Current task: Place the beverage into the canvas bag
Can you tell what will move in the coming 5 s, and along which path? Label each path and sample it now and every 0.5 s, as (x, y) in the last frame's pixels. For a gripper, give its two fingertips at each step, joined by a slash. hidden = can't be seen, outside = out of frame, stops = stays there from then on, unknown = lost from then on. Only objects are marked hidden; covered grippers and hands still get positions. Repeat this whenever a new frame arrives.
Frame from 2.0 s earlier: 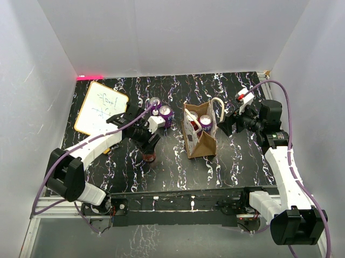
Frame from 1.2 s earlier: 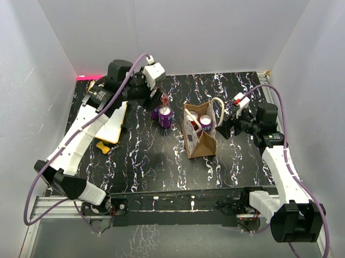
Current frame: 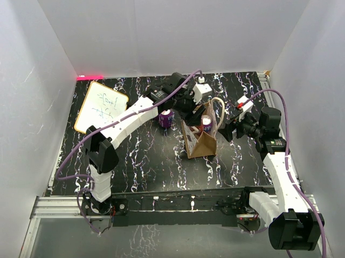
red soda can: (197, 124) (197, 126) (197, 128) (197, 131) (196, 133) hidden hidden hidden (195, 132) stops
robot's left gripper: (195, 114)/(201, 124) (195, 113)/(201, 123) (196, 120)/(202, 130) (194, 122)/(200, 132) (194, 124)/(199, 133) (193, 126)/(198, 136) (193, 127)/(198, 136) (192, 125)/(200, 137) (193, 121)/(202, 135) (194, 108)/(203, 124) (180, 95)/(192, 113)

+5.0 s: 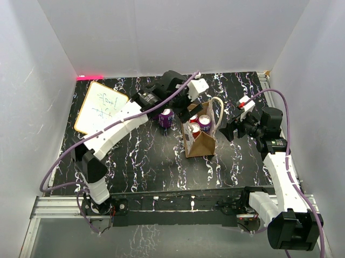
purple soda can: (155, 108) (155, 108) (155, 108) (155, 108) (155, 108) (154, 105) (153, 86) (172, 84) (194, 101) (200, 114) (204, 123)
robot's left gripper: (181, 97)/(193, 114) (147, 85)/(164, 95) (145, 98)/(160, 103) (149, 97)/(163, 102) (150, 103)/(162, 106) (150, 102)/(160, 106) (146, 78)/(157, 84) (168, 68)/(179, 76) (190, 93)/(198, 100) (199, 105)/(207, 112) (202, 112)/(210, 120)

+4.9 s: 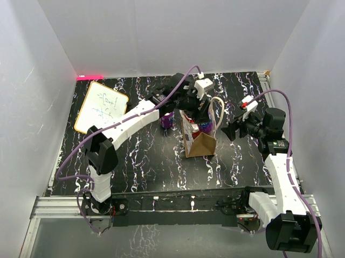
purple soda can: (204, 123) (204, 125) (205, 131) (208, 133) hidden hidden hidden hidden hidden (205, 136) (205, 136)
robot's left gripper: (202, 112)/(209, 120) (203, 116)/(210, 124) (204, 124)/(211, 132) (208, 128)/(213, 137) (207, 128)/(214, 136) (206, 128)/(214, 136) (206, 128)/(213, 137) (207, 130)/(213, 140) (207, 131)/(213, 140) (206, 128)/(214, 139) (205, 125)/(214, 139)

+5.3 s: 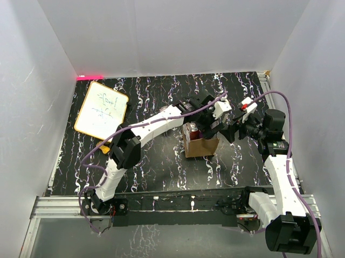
purple soda can: (166, 117) (166, 117) (166, 117) (166, 117) (166, 117) (166, 117) (167, 118) (164, 111) (161, 98) (179, 89) (194, 99)
robot's left gripper: (205, 122)/(213, 137) (206, 115)/(213, 133) (199, 101)/(208, 121) (157, 85)/(173, 96) (156, 103)/(171, 110) (160, 115)/(173, 120) (163, 115)/(173, 119) (160, 109)/(170, 115) (156, 92)/(167, 99) (174, 70)/(183, 77) (194, 96)/(201, 101)
robot's right gripper: (220, 129)/(233, 119) (222, 128)/(235, 119) (222, 128)/(235, 119) (222, 128)/(235, 119) (222, 128)/(235, 118) (222, 127)/(236, 118) (222, 127)/(236, 118) (222, 128)/(235, 118) (220, 124)/(231, 111) (204, 137)/(210, 122) (204, 138)/(210, 126)

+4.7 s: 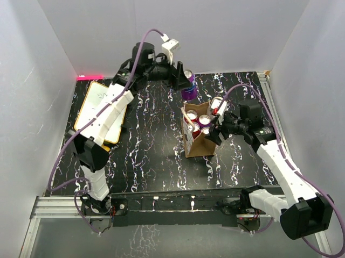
purple soda can: (188, 85) (197, 107) (199, 120) (198, 127) (198, 129) (199, 131) (199, 133) (199, 135) (198, 136) (197, 137) (196, 139)
robot's left gripper: (185, 79)/(193, 85) (196, 102)/(203, 106) (197, 112)/(204, 118) (197, 118)/(203, 125) (198, 119)/(203, 126) (201, 120)/(205, 127) (202, 123)/(206, 130) (203, 126)/(206, 133) (201, 129)/(202, 138) (198, 133)/(196, 144) (197, 136)/(194, 147)
robot's right gripper: (204, 136)/(211, 122) (204, 140)/(209, 130) (205, 139)/(207, 136) (207, 141)/(207, 140) (207, 142)/(207, 141) (207, 142)/(207, 141) (207, 143)/(208, 142) (207, 147)/(207, 145) stops

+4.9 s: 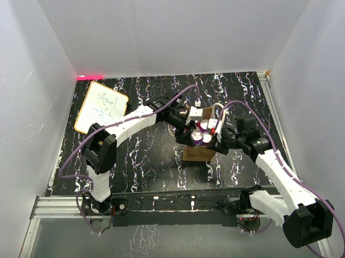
robot's left gripper: (197, 135)/(195, 146) (198, 138)/(195, 149) (199, 139)/(194, 150) (199, 140)/(193, 151) (199, 142)/(192, 153) (199, 142)/(192, 154) (198, 142)/(192, 155) (198, 141)/(192, 155) (198, 140)/(193, 155) (199, 137)/(194, 153) (199, 135)/(194, 151)

